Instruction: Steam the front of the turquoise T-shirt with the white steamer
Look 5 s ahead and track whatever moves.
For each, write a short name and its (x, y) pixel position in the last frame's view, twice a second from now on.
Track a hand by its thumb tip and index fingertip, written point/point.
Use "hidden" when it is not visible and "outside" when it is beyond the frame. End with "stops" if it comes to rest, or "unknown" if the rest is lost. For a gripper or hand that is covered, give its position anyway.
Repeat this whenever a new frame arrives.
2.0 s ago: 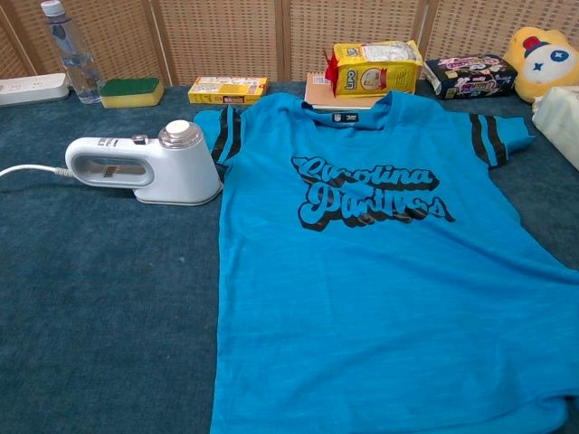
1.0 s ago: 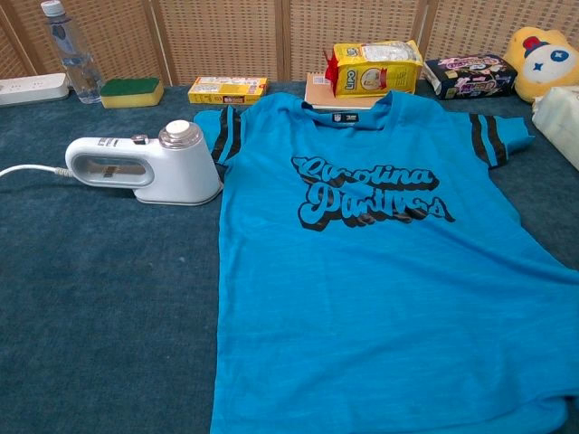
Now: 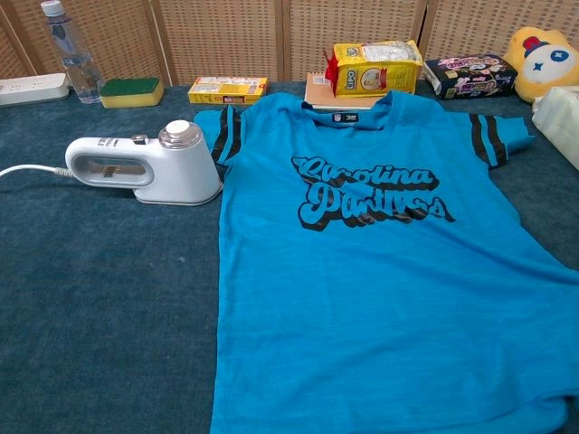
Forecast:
turquoise T-shirt: (382, 273) (382, 273) (379, 271) (372, 267) (370, 265) (372, 264) (373, 261) (377, 266) (382, 269) stops
left robot hand: outside outside outside outside outside outside outside (0, 168)/(9, 80) (5, 172)/(30, 86) (41, 170)/(78, 86) (103, 168)/(125, 94)
right robot hand: outside (577, 325)/(539, 259) (544, 343)/(490, 285) (512, 296)/(490, 272) (516, 277)/(505, 266) (542, 273)/(527, 262) (564, 262)/(552, 251) (577, 274)/(577, 260) outside outside outside

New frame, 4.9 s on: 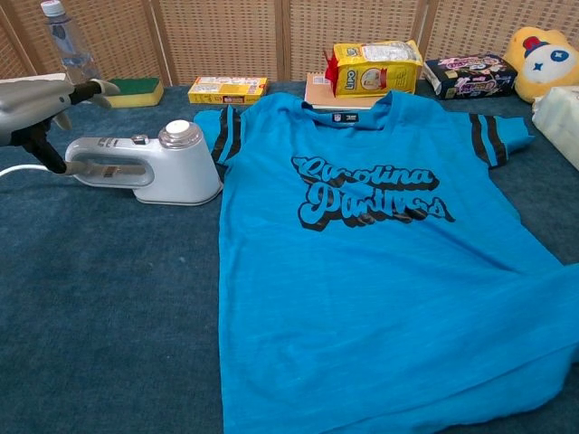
white handheld steamer: (152, 166) (152, 166) (152, 165) (149, 163) (164, 161) (219, 171) (277, 200) (311, 216) (269, 187) (247, 170) (276, 177)
left robot hand: (98, 168)/(119, 91) (125, 166)/(149, 106) (128, 164)/(147, 125) (124, 159)/(139, 129) (138, 151)/(156, 122) (193, 158)/(210, 128) (253, 187)/(270, 156) (286, 204)/(304, 172) (246, 172)/(259, 143) (227, 156)/(237, 127) (256, 164)/(265, 134)

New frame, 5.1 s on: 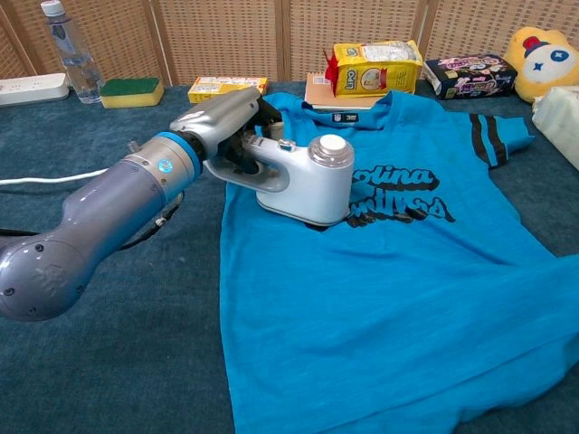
white handheld steamer: (287, 179) (329, 199) (283, 188) (252, 174) (266, 182) (316, 214) (343, 245) (320, 235) (308, 228) (342, 270) (326, 268)
left robot hand: (267, 166)/(277, 137) (307, 187)/(320, 156) (260, 172)/(273, 142) (232, 158)/(242, 128) (246, 168)/(257, 137) (290, 199)/(308, 167) (312, 227)/(332, 195) (290, 216)/(309, 185) (280, 213)/(300, 182) (306, 248)/(332, 216) (289, 243)/(314, 213)

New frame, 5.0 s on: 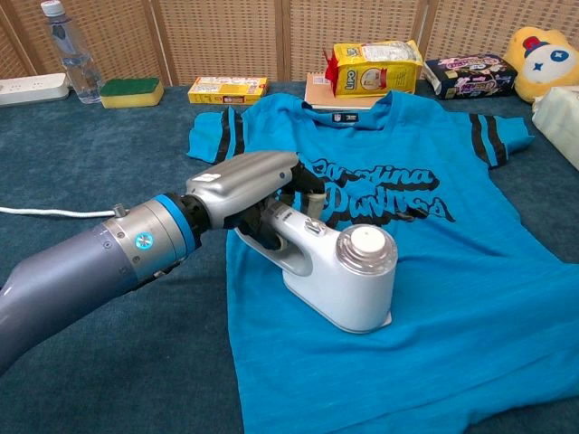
white handheld steamer: (326, 268) (298, 222) (285, 202) (309, 216) (309, 220) (264, 192) (195, 150) (157, 159) (162, 168) (157, 167) (153, 166)
left robot hand: (289, 243)/(314, 213) (269, 200)/(287, 171) (260, 186)/(275, 156) (284, 203)/(302, 173) (283, 205)/(301, 173) (240, 175)/(254, 143) (170, 137)/(183, 104) (136, 146)/(146, 117) (144, 159)/(152, 132) (138, 167)/(155, 104) (124, 162)/(134, 81)

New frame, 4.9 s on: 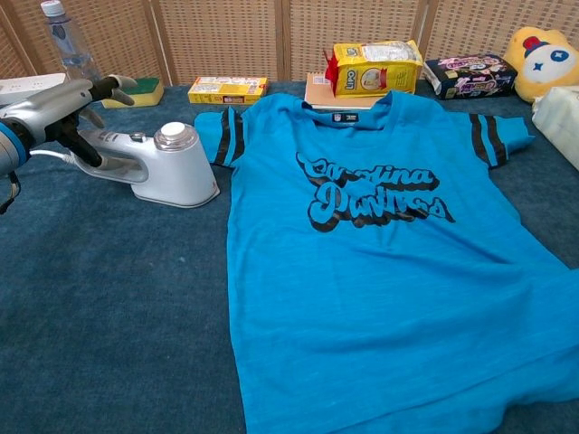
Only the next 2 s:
left robot hand: (128, 164)/(137, 85) (108, 155)/(121, 65) (9, 144)/(16, 26) outside outside

